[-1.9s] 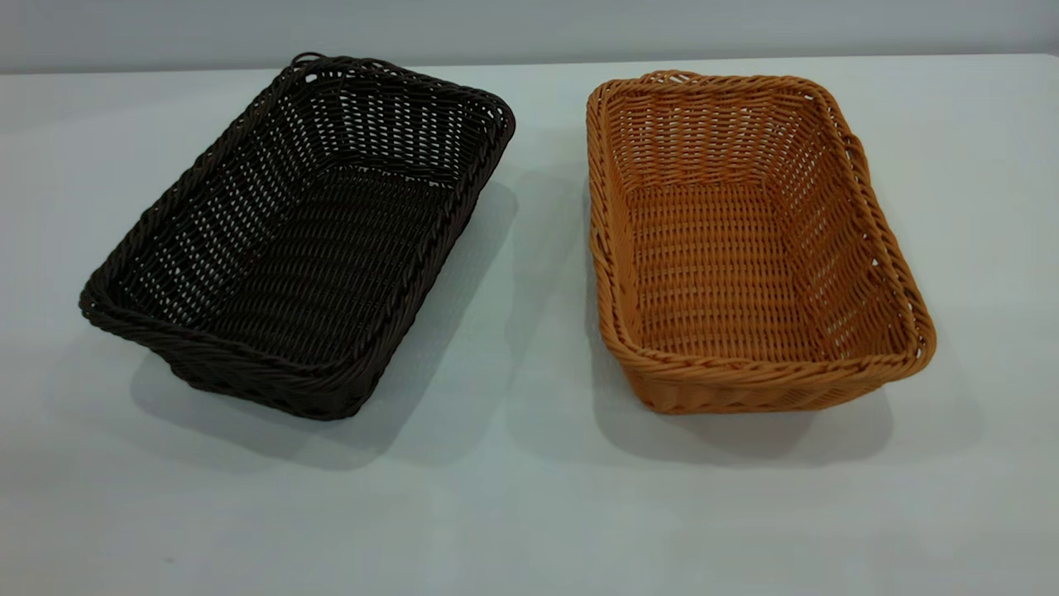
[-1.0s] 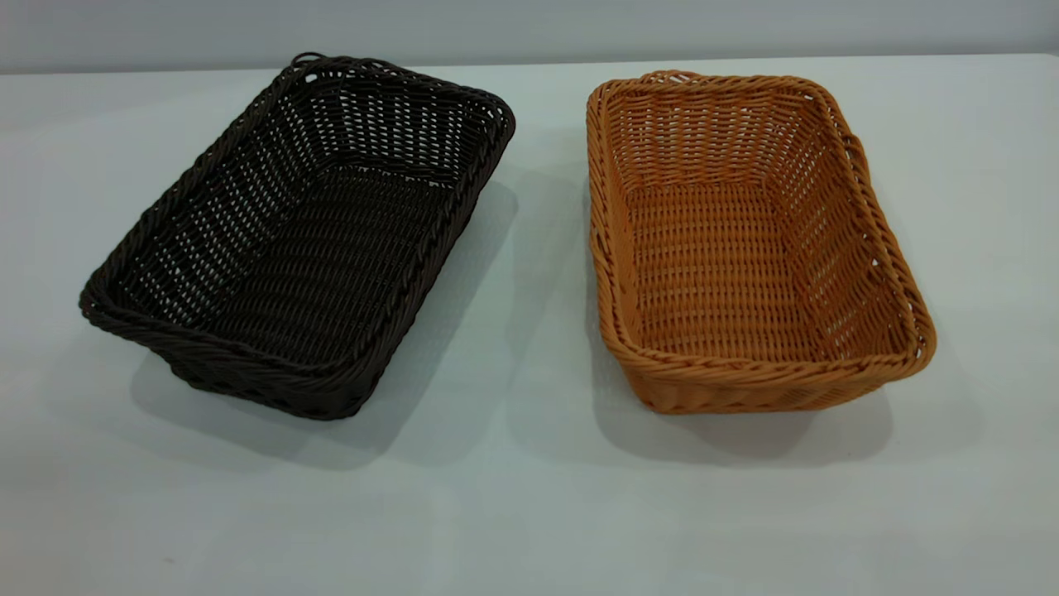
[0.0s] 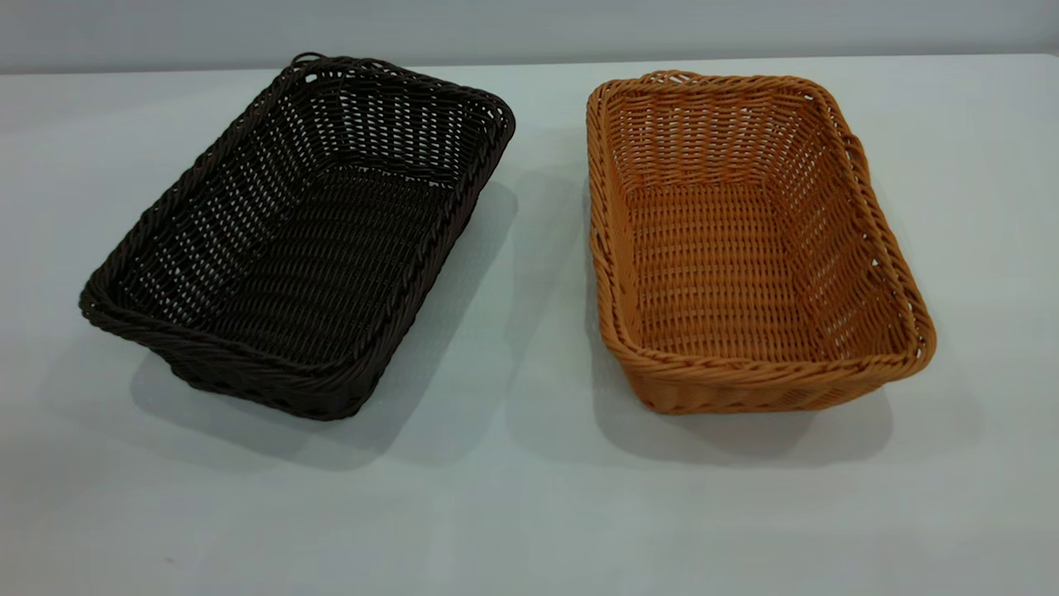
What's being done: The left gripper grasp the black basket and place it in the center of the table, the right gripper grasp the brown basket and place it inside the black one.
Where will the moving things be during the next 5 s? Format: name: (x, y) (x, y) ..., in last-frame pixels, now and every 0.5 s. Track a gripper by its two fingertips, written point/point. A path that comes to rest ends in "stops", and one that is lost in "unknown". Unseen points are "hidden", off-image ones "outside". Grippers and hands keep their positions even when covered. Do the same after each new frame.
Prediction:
black wicker basket: (304, 238) (304, 238) (304, 238) (304, 238) (304, 238) (304, 238) (304, 238) (307, 239) (362, 262) (417, 285) (471, 306)
brown wicker basket: (748, 245) (748, 245) (748, 245) (748, 245) (748, 245) (748, 245) (748, 245) (748, 242) (753, 155) (758, 69) (756, 2)
robot's left gripper: outside outside outside outside outside (23, 62)/(83, 66) (167, 135)/(217, 144) (206, 226)/(239, 232) (225, 209)/(233, 211) (311, 184)/(316, 189) (504, 246)/(503, 253)
robot's right gripper: outside outside (901, 87)/(954, 180) (727, 260)/(756, 356) (696, 347)/(730, 429) (710, 369)/(743, 442) (709, 370)/(743, 442) (728, 382)/(758, 441) (752, 370)/(756, 380) (820, 131)/(824, 140) outside

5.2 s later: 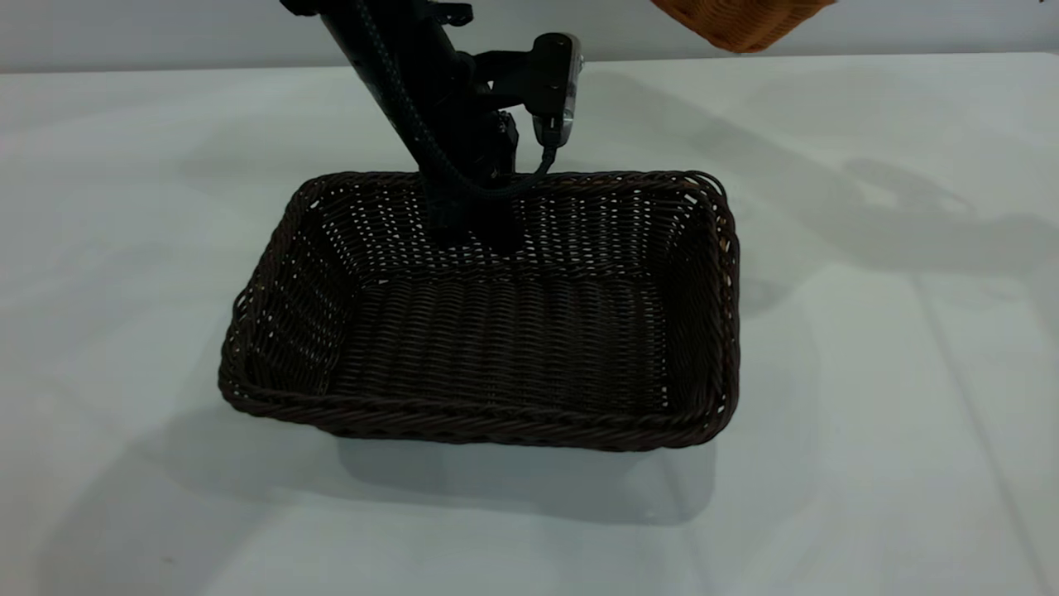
black wicker basket: (488, 310) (534, 300) stops
brown wicker basket: (748, 0) (753, 0) (789, 0) (677, 123) (564, 245) (540, 250) stops
robot's left gripper: (519, 243)/(518, 251) (533, 196)/(531, 231) (289, 9)/(290, 38) outside outside outside outside outside stops
robot's right gripper: outside outside outside (805, 123)/(812, 126) (756, 222)/(764, 223) (723, 241)/(739, 244) (679, 151)/(754, 165) outside outside outside outside

